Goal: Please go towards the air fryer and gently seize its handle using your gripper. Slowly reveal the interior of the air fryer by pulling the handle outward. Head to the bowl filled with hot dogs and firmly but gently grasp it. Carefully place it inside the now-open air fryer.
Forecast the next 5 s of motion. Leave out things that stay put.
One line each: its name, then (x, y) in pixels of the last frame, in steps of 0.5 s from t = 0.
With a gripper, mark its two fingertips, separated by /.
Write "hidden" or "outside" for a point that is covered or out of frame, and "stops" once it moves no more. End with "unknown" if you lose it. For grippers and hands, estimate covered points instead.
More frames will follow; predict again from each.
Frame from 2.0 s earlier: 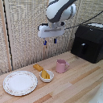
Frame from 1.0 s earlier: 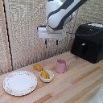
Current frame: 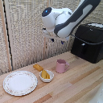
gripper: (62, 43)/(54, 41) (67, 46)/(60, 43) (72, 47)/(65, 44) (78, 49)/(72, 46) (83, 50)/(77, 47) (87, 49)/(80, 46) (87, 51)/(81, 48) (85, 51)/(82, 50) (85, 51)/(81, 50) (84, 52)/(80, 51) (82, 52)/(79, 51)

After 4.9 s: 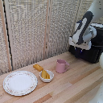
black air fryer basket: (84, 50) (83, 51) (82, 51) (82, 52) (81, 52) (81, 53) (81, 53) (80, 54) (80, 54) stops
gripper: (83, 52)/(79, 51) (79, 53)/(76, 51) (79, 53)/(75, 52) (79, 53)/(75, 52) (78, 54)/(75, 52) (78, 55)/(74, 53) (76, 56)/(72, 55) (76, 56)/(73, 55) (79, 54)/(71, 51) (79, 46)/(71, 43) (77, 45)/(68, 42)

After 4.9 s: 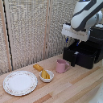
white bowl with hot dogs: (47, 76) (47, 76) (47, 76) (47, 76) (47, 76) (47, 76) (47, 76) (47, 75) (47, 67) (47, 60) (48, 50)
gripper: (78, 44)/(69, 42) (75, 47)/(65, 45) (71, 53)/(61, 52) (65, 59)/(55, 58) (62, 65)/(51, 65) (61, 71)/(51, 72) (61, 76)/(51, 77) (60, 76)/(53, 77) (55, 72)/(54, 72) (55, 60)/(55, 60) (56, 50)/(55, 50)

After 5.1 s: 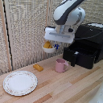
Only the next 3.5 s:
white bowl with hot dogs: (49, 48) (56, 39) (64, 38) (70, 40) (74, 44) (76, 47) (76, 50) (77, 52)
gripper: (57, 48)/(56, 48) (63, 41)/(62, 41) (70, 39)/(70, 39) (77, 42)/(77, 42) (81, 46)/(80, 46) (86, 49)/(86, 48) (84, 51)/(83, 51) (84, 54)/(84, 54)

